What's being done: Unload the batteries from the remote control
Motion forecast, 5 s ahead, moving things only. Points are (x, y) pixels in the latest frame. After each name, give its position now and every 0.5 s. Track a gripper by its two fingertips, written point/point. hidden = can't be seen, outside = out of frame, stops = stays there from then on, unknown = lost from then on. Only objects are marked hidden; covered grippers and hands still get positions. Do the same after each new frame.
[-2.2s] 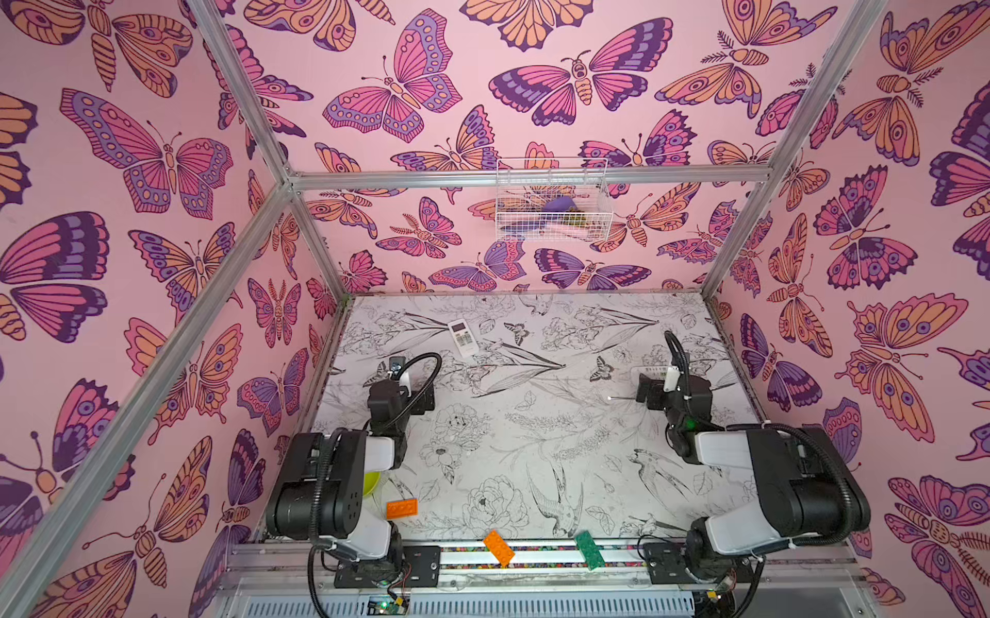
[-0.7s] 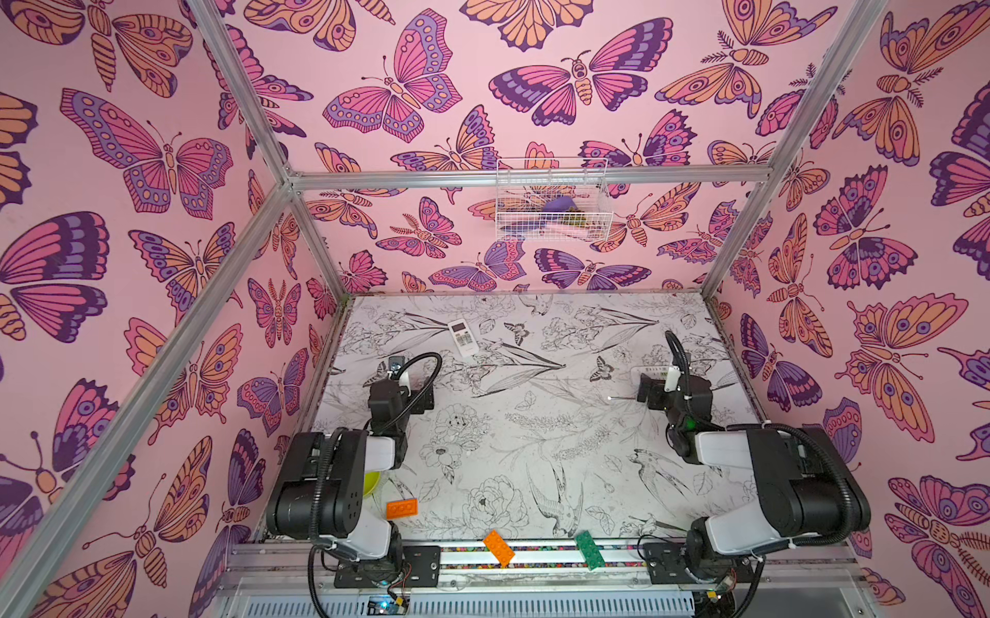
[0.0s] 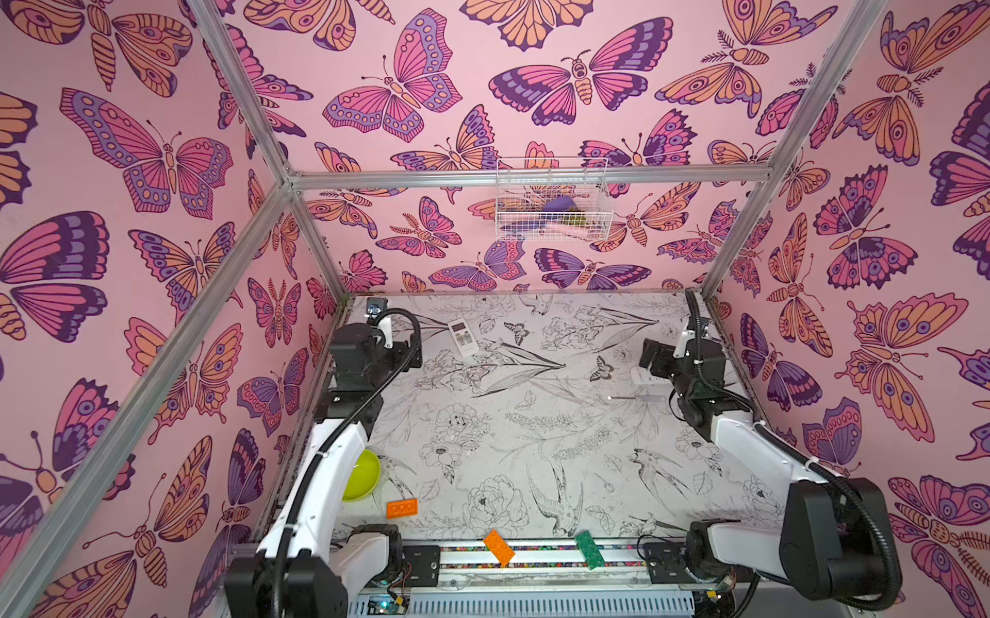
robot's left gripper: (373, 331)/(417, 334) (375, 380)/(416, 379) (380, 385)/(421, 384) (382, 383)/(422, 383) (382, 382)/(422, 381) (385, 382)/(425, 382) (385, 382)/(425, 382) (384, 382)/(424, 381) (402, 325)/(436, 318) (431, 313)/(458, 302) (447, 324)/(470, 310)
robot's right gripper: (644, 342)/(682, 350) (565, 350)/(600, 348) (508, 354)/(540, 348) (466, 366)/(496, 358) (454, 359)/(484, 352) (457, 353)/(480, 351) (460, 356)/(480, 353) (457, 356)/(480, 352) (473, 374)/(499, 369) (505, 394)/(533, 387) (540, 418)/(569, 414)

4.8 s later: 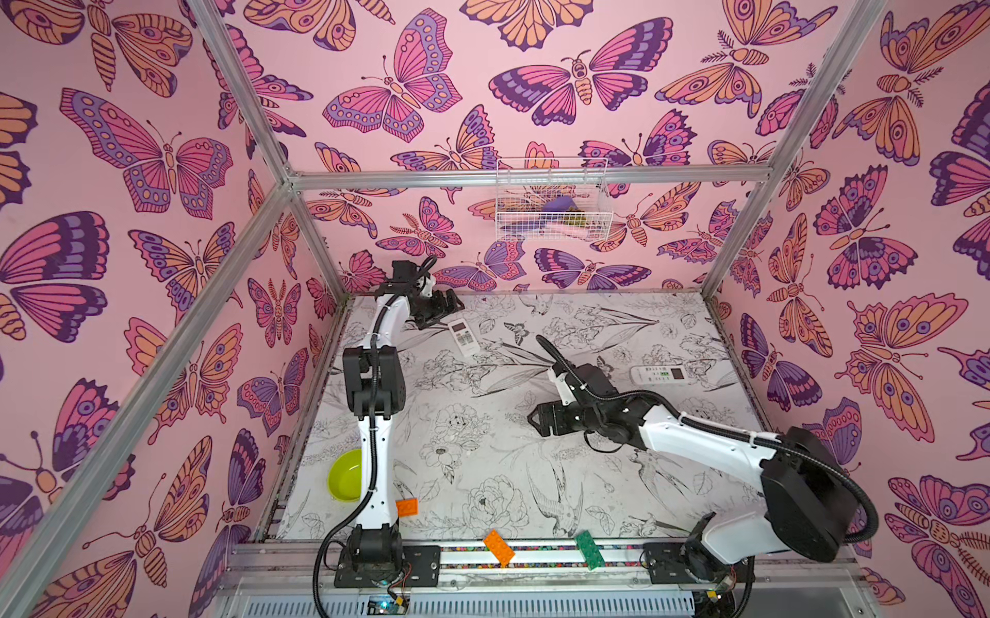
white remote control: (464, 338) (464, 338) (465, 338) (466, 338) (468, 339) (470, 339) (474, 338) (494, 340) (510, 345) stops
robot's left gripper: (442, 320)/(466, 307) (448, 315)/(469, 300) (447, 318)/(466, 304) (445, 332)/(463, 315) (465, 325)/(478, 311) (483, 334)/(497, 318) (453, 327)/(468, 308) (490, 339)/(504, 322) (496, 340)/(511, 321) (418, 334)/(441, 310) (400, 360)/(431, 342)
robot's right gripper: (529, 419)/(557, 414) (550, 418)/(579, 415) (545, 415)/(575, 413) (541, 407)/(571, 405) (528, 398)/(558, 395) (504, 367)/(534, 366) (519, 372)/(547, 374) (528, 369)/(556, 372) (531, 359)/(559, 365) (515, 348)/(545, 352) (497, 341)/(527, 343)

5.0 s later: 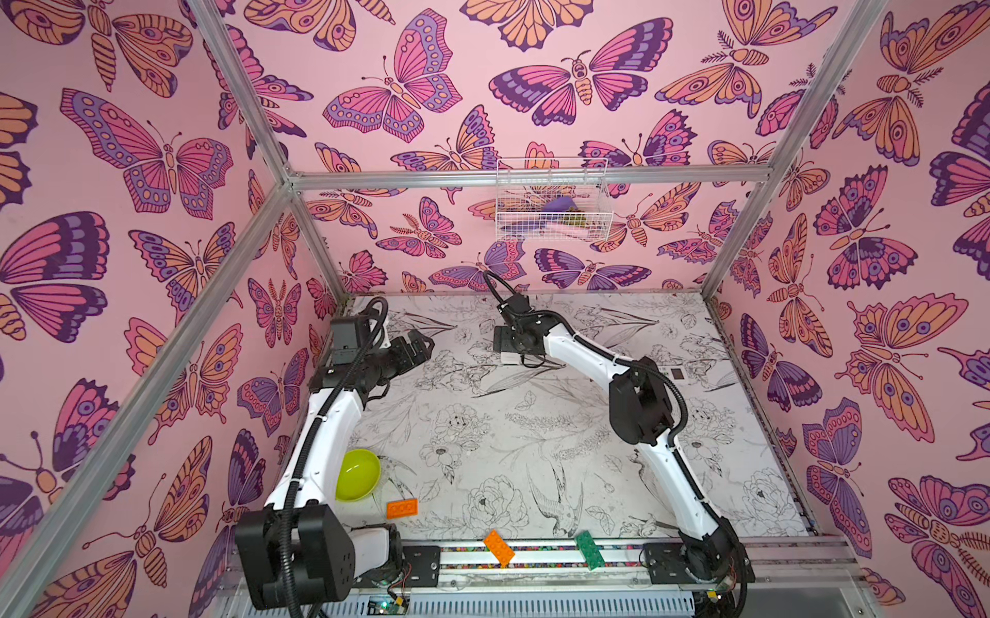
white remote control: (510, 346) (504, 348) (507, 346) (516, 341) (527, 334) (518, 348) (517, 363) (515, 375) (514, 385) stops
robot's left gripper: (400, 360)/(431, 342) (391, 352)/(423, 336) (379, 347)/(415, 335) (395, 308)/(434, 326) (421, 313)/(453, 345) (451, 326)/(469, 369) (477, 340)/(473, 387) (493, 353)/(487, 389) (505, 370)/(501, 390) (507, 385)/(505, 393) (509, 383)/(507, 390)
robot's right gripper: (497, 341)/(527, 343) (495, 352)/(523, 352) (503, 353)/(520, 352) (520, 356)/(538, 355) (525, 350)/(539, 347) (521, 363)/(531, 356) (533, 384)/(534, 371) (532, 393)/(529, 381) (531, 400)/(527, 387) stops

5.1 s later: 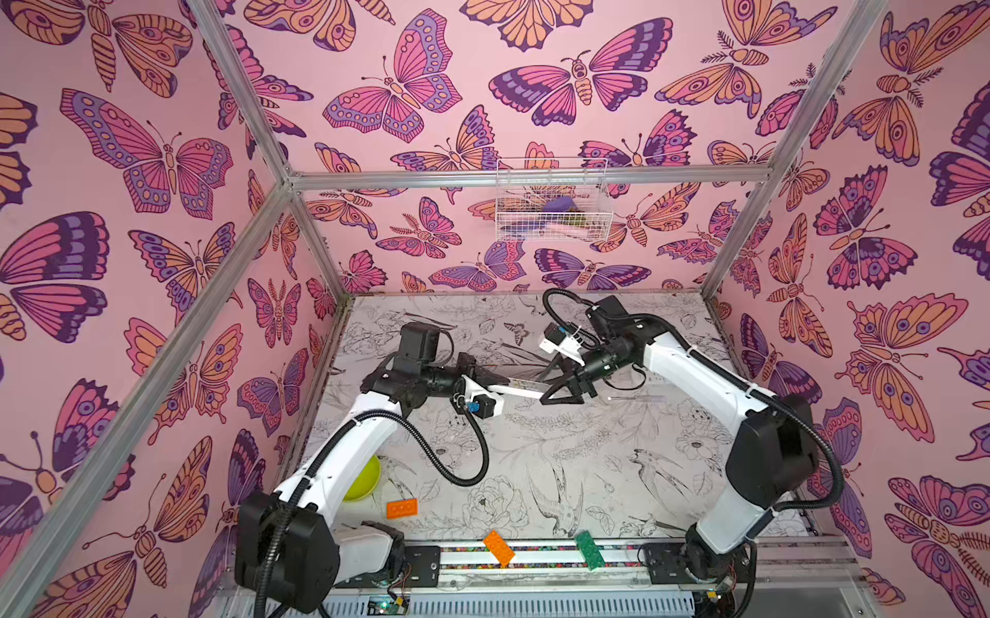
white remote control: (518, 389) (500, 375) (477, 394) (474, 406) stops
white battery cover: hidden (517, 371) (493, 387) (489, 398) stops
robot's left gripper: (507, 380)/(505, 388) (481, 377)/(484, 385) (463, 397)/(468, 399) (464, 414)/(467, 413) stops
robot's right gripper: (542, 399)/(538, 383) (560, 366)/(567, 350) (535, 368)/(545, 357) (513, 389)/(522, 386) (498, 395)/(505, 393) (492, 396)/(498, 394) (487, 395)/(492, 393) stops

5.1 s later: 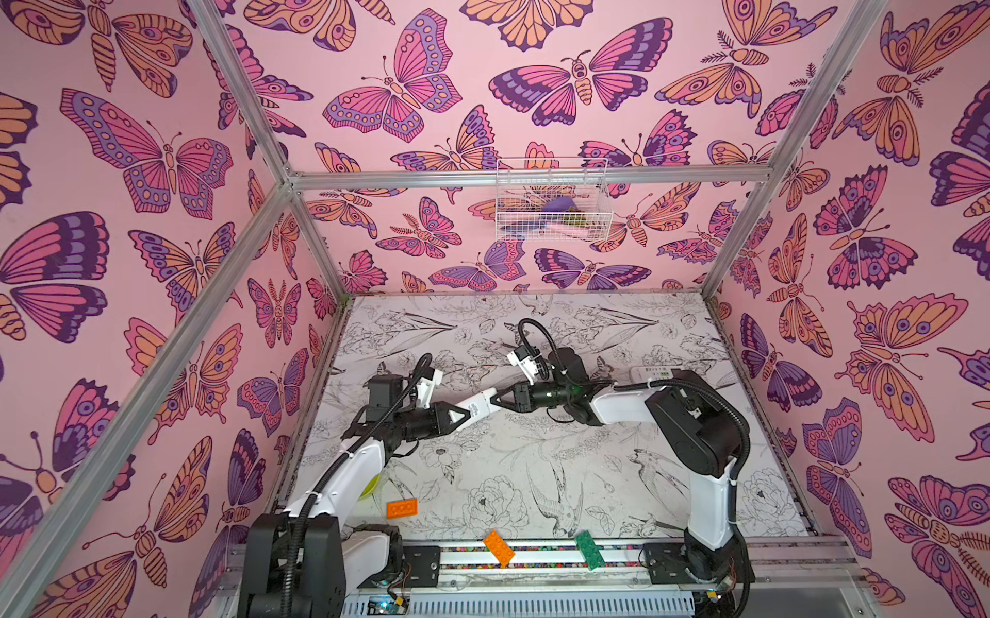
white remote control: (475, 406) (474, 407) (472, 408) (474, 405) (490, 401) (504, 400) (512, 400) (516, 400) stops
white battery cover: (489, 399) (487, 400) (484, 406) (487, 447) stops
robot's left gripper: (465, 415)/(469, 414) (466, 415)/(470, 414) (467, 412)/(471, 411) (467, 410)/(471, 409) (485, 404)/(489, 404) (500, 405)/(504, 404) (506, 404)/(510, 403) (512, 403)/(516, 401) (508, 405)/(519, 398) (493, 404)/(514, 397) (481, 399)/(512, 400)
robot's right gripper: (490, 402)/(494, 401) (493, 403)/(496, 402) (488, 414)/(490, 412) (500, 412)/(502, 411) (550, 391)/(557, 390) (596, 385)/(614, 387) (620, 387)/(643, 391) (627, 386)/(649, 392) stops

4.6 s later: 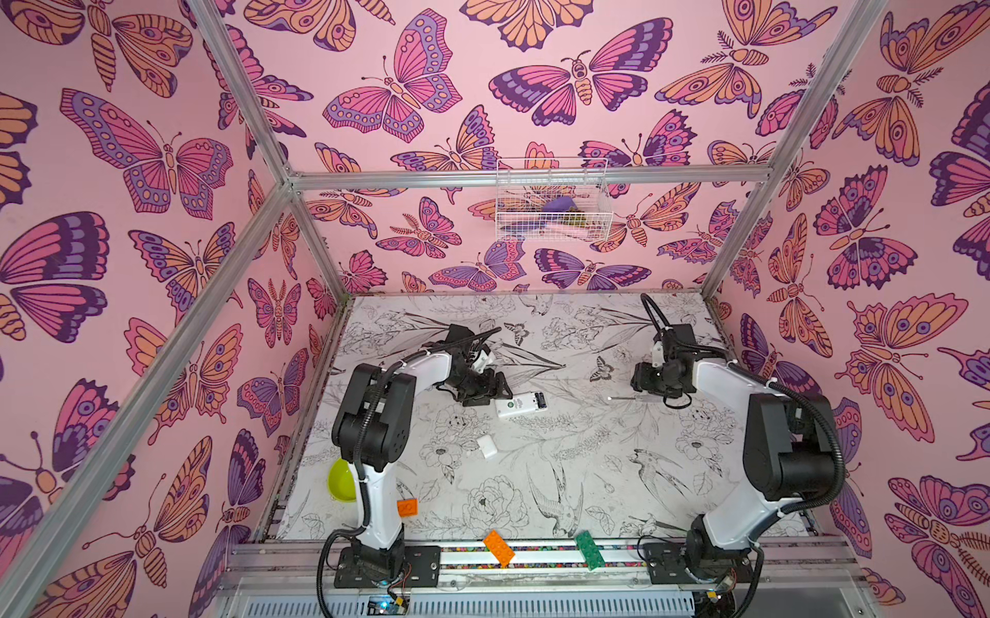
thin clear-handled screwdriver: (633, 397) (634, 396) (636, 396) (645, 402) (636, 397) (600, 399) (542, 397) (521, 404) (516, 411) (511, 408) (504, 403)
robot's left gripper: (489, 402)/(512, 397) (479, 394)/(511, 398) (478, 396)/(510, 402) (479, 394)/(511, 400) (479, 389)/(510, 395) (461, 370)/(491, 377) (464, 374)/(485, 380) (482, 382)/(496, 390) (499, 396)/(506, 400) (503, 399)/(504, 399) (486, 389)/(487, 390)
robot's right gripper: (632, 383)/(653, 388) (633, 385)/(654, 390) (633, 392)/(654, 396) (637, 406)/(656, 409) (637, 413)/(646, 413) (602, 419)/(607, 417) (548, 413)/(551, 409) (534, 427)/(536, 422) (532, 429)/(533, 424) (531, 426)/(532, 422) (535, 402)/(546, 387)

